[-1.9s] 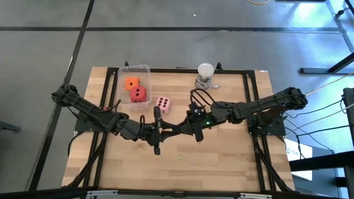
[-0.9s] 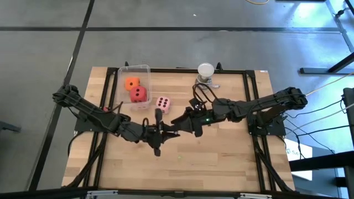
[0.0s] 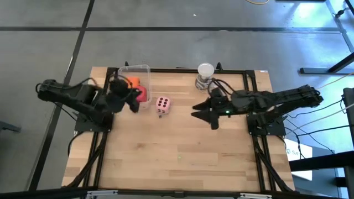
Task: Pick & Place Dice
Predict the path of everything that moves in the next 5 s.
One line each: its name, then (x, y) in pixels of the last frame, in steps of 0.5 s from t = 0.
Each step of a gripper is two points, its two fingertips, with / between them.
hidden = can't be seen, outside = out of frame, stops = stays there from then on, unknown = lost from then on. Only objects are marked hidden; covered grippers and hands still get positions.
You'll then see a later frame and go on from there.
robot's left gripper: (140, 91)/(141, 92) (125, 86)/(126, 87) (124, 87)/(125, 87) (127, 91)/(128, 92) (120, 90)/(124, 94) (119, 87)/(124, 92) (135, 81)/(140, 84) (150, 106)/(153, 109) (157, 118)/(160, 119) (159, 120)/(162, 121) (157, 117)/(164, 119)
robot's right gripper: (190, 114)/(191, 108) (206, 122)/(206, 114) (209, 128)/(210, 120) stops

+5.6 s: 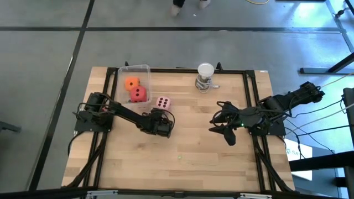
robot's left gripper: (158, 116)/(165, 118) (159, 117)/(164, 119) (161, 120)/(162, 120) (163, 124)/(163, 124) (166, 130)/(166, 131) (156, 112)/(156, 112) (130, 89)/(130, 89) (123, 91)/(123, 91) (125, 89)/(125, 89) (127, 92)/(128, 92) (126, 91)/(128, 93)

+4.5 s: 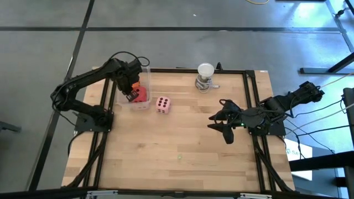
robot's left gripper: (127, 92)/(128, 92) (126, 91)/(128, 93) (124, 88)/(128, 93) (123, 82)/(127, 87) (148, 87)/(150, 92) (163, 102)/(163, 111) (166, 98)/(165, 107) (166, 99)/(165, 108) (164, 101)/(163, 109) (164, 99)/(163, 107) (162, 102)/(161, 110)

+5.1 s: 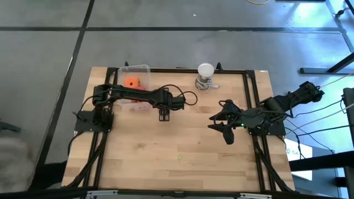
large pink die: (163, 105) (163, 105) (163, 106) (164, 108) (164, 102) (146, 81) (139, 72) (140, 74) (141, 77) (141, 79) (141, 80)
robot's left gripper: (161, 103)/(161, 110) (160, 107)/(160, 109) (161, 108)/(161, 110) (162, 109)/(162, 109) (161, 101)/(161, 101) (141, 76)/(141, 76) (131, 69)/(131, 69) (137, 71)/(137, 71) (136, 77)/(136, 77) (135, 79)/(135, 79) (135, 81)/(135, 81)

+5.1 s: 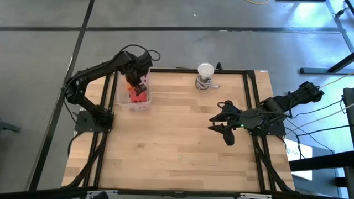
robot's left gripper: (134, 82)/(135, 83) (129, 83)/(132, 87) (131, 78)/(135, 82) (168, 101)/(169, 107) (186, 108)/(188, 112) (181, 111)/(184, 115) (176, 128)/(177, 134) (173, 134)/(173, 140) (173, 132)/(174, 138) (163, 118)/(165, 124) (145, 118)/(146, 124)
robot's right gripper: (208, 128)/(209, 121) (209, 129)/(209, 121) (209, 129)/(209, 122) (208, 124)/(210, 117) (210, 128)/(210, 120) (212, 133)/(212, 125) (213, 133)/(214, 126) (210, 134)/(212, 127) (209, 132)/(211, 125) (203, 135)/(205, 127) (186, 159)/(185, 151)

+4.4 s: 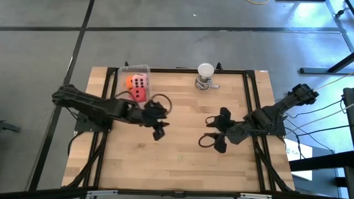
small translucent green die: (179, 158) hidden hidden hidden hidden hidden hidden hidden hidden (180, 145) (187, 141)
robot's left gripper: (168, 120)/(170, 126) (148, 119)/(149, 125) (142, 115)/(144, 121) (142, 115)/(143, 121) (142, 115)/(143, 121) (142, 114)/(143, 120) (142, 114)/(144, 120) (142, 114)/(144, 120) (142, 112)/(144, 118) (153, 111)/(155, 118) (177, 118)/(177, 126)
robot's right gripper: (206, 134)/(208, 126) (188, 154)/(187, 146) (186, 166)/(183, 159) (181, 163)/(178, 156) (180, 160)/(176, 154) (180, 160)/(177, 154) (179, 158)/(179, 156) (179, 157)/(179, 156) (176, 156)/(176, 154) (177, 148)/(177, 147) (188, 141)/(188, 139)

